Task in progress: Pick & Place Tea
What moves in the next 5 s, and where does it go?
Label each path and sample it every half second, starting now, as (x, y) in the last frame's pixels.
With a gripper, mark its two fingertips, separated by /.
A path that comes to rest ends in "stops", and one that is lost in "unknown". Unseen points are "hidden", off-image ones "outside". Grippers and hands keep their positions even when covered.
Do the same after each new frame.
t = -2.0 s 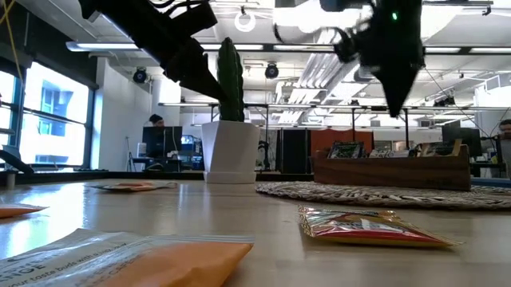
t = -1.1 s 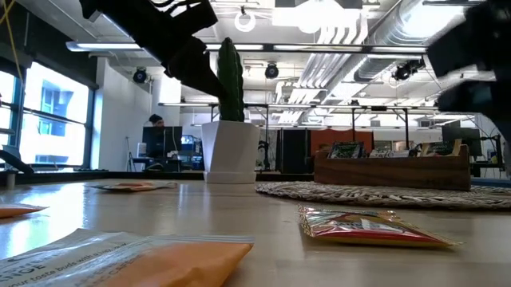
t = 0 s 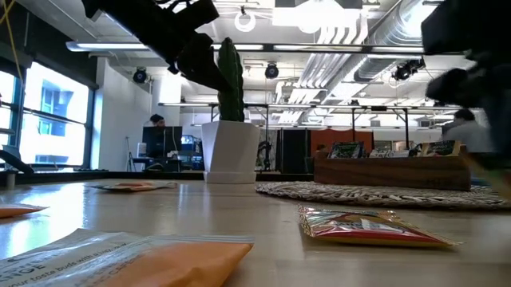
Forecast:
yellow and red tea packet: (493, 175) (445, 132) (430, 134) (434, 140) (438, 157) (438, 157) (438, 157) (438, 157) (438, 157) (438, 157) hidden
yellow and red tea packet: (373, 226) (373, 226) (373, 226) (373, 226) (373, 226) (373, 226) (373, 223) (372, 219) (381, 215) (397, 220) (396, 220)
robot's right gripper: (509, 160)/(508, 160) (449, 109)/(449, 109) (431, 109)/(432, 109) (435, 116)/(435, 116) (439, 121)/(440, 118) (308, 66)/(307, 77) (320, 177)/(310, 185) (330, 226)/(318, 222) (333, 230)/(332, 229) (345, 149)/(331, 156) (384, 234)/(354, 222)

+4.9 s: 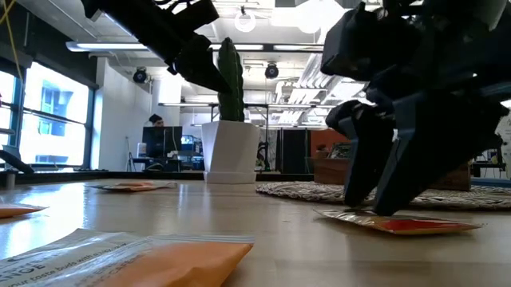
yellow and red tea packet: (399, 221) (386, 215) (370, 104) (404, 128) (438, 151) (441, 157) (442, 157) (444, 159) (442, 159) (439, 159) (436, 159)
wooden tea box: (392, 171) (392, 171) (392, 171) (392, 171) (392, 171) (399, 171) (402, 171) (406, 171) (402, 171) (397, 171) (392, 171)
robot's right gripper: (384, 221)/(354, 212) (370, 239)/(362, 236) (373, 103)/(373, 102) (441, 126)/(441, 126) (435, 141)/(435, 141) (452, 151)/(450, 144) (422, 124)/(422, 121) (446, 171)/(446, 171) (414, 161)/(414, 161) (392, 109)/(392, 109) (432, 140)/(432, 140)

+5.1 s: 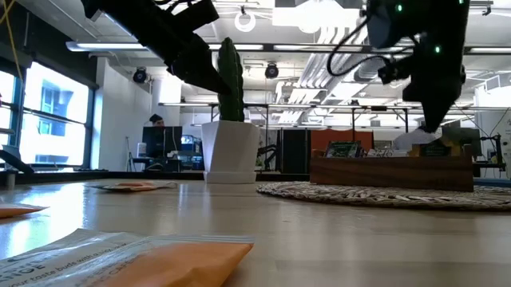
yellow and red tea packet: (123, 187) (123, 187) (123, 187) (123, 187) (123, 187) (123, 187) (125, 188) (130, 188) (150, 169) (165, 161) (165, 174)
white and orange Tazo tea packet: (148, 185) (148, 185) (148, 185) (148, 185) (148, 185) (148, 185) (148, 185) (150, 185) (164, 186) (175, 187) (176, 187)
robot's left gripper: (225, 89)/(229, 93) (225, 89)/(230, 93) (225, 89)/(230, 93) (189, 74)/(191, 75) (122, 149)/(129, 144) (93, 184)/(103, 180) (97, 188)/(107, 182) (100, 191)/(105, 188) (149, 145)/(149, 144) (166, 140)/(166, 140) (172, 147)/(172, 147)
robot's right gripper: (434, 132)/(434, 132) (453, 130)/(453, 130) (437, 136)/(437, 136) (307, 72)/(307, 72) (233, 112)/(233, 112) (230, 156)/(230, 156) (229, 156)/(229, 156) (229, 157)/(229, 157) (206, 125)/(209, 129) (198, 139)/(204, 150) (170, 147)/(174, 161)

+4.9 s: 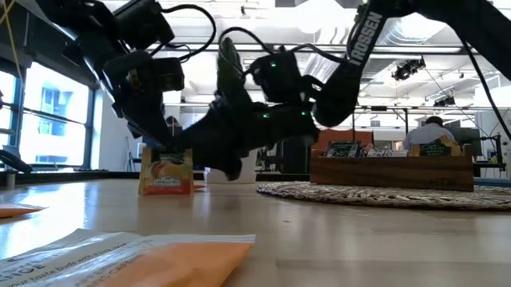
yellow and red tea packet: (166, 171) (162, 188) (161, 191) (165, 191) (167, 191) (172, 189) (189, 178) (194, 179) (211, 181) (304, 114) (371, 123)
robot's left gripper: (173, 147)/(173, 147) (173, 147)/(173, 147) (154, 162)/(152, 160) (158, 196)/(154, 194) (157, 197)/(155, 196) (157, 195)/(157, 195) (189, 168)/(189, 168) (187, 167)/(187, 167) (191, 163)/(192, 165) (191, 158)/(195, 161) (191, 158)/(196, 161)
robot's right gripper: (173, 142)/(176, 156) (173, 157)/(173, 161) (172, 159)/(172, 161) (180, 193)/(185, 193) (183, 197)/(189, 195) (194, 165)/(202, 167) (192, 162)/(202, 174) (195, 166)/(198, 169) (202, 170)/(202, 171) (294, 91)/(294, 91) (380, 121)/(380, 121)

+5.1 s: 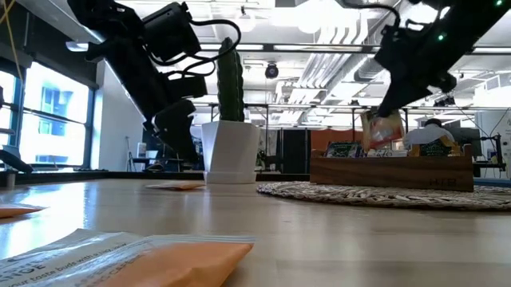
yellow and red tea packet: (382, 130) (430, 143) (430, 144) (434, 158) stops
robot's left gripper: (191, 158)/(196, 161) (191, 157)/(197, 160) (191, 158)/(197, 160) (191, 158)/(196, 160) (193, 162)/(196, 163) (161, 170)/(168, 173) (160, 181)/(166, 184) (172, 186)/(178, 186) (174, 186)/(179, 186) (177, 185)/(182, 177) (181, 180)/(183, 176)
robot's right gripper: (379, 114)/(379, 114) (421, 126)/(421, 126) (417, 125)/(419, 125) (414, 126)/(419, 127) (303, 66)/(304, 72) (225, 132)/(230, 132) (196, 174)/(201, 172) (203, 194)/(207, 193) (206, 196)/(208, 197) (215, 206)/(217, 206) (215, 206)/(217, 205)

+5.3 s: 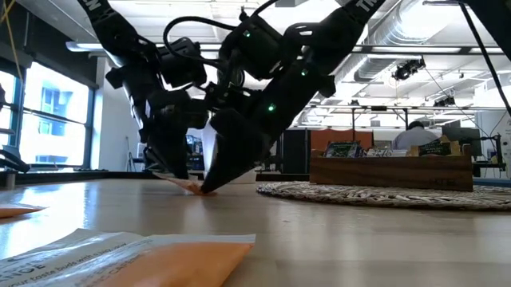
white and orange Tazo tea packet: (184, 184) (198, 174) (231, 158) (234, 147) (233, 143) (248, 156) (315, 129) (368, 118) (379, 147) (383, 155) (386, 159)
robot's left gripper: (183, 180)/(184, 179) (199, 169)/(199, 169) (229, 144)/(229, 144) (233, 133)/(233, 133) (233, 132)/(233, 132) (231, 133)/(230, 136) (219, 136)/(219, 143) (218, 134)/(220, 141) (218, 131)/(220, 139) (217, 131)/(219, 139) (211, 122)/(214, 129)
robot's right gripper: (211, 197)/(214, 196) (231, 142)/(237, 147) (225, 120)/(230, 133) (238, 132)/(241, 143) (240, 138)/(240, 138) (247, 142)/(247, 142) (337, 72)/(337, 72) (374, 113)/(374, 113) (384, 137)/(384, 137) (381, 137)/(387, 137) (316, 69)/(320, 77)

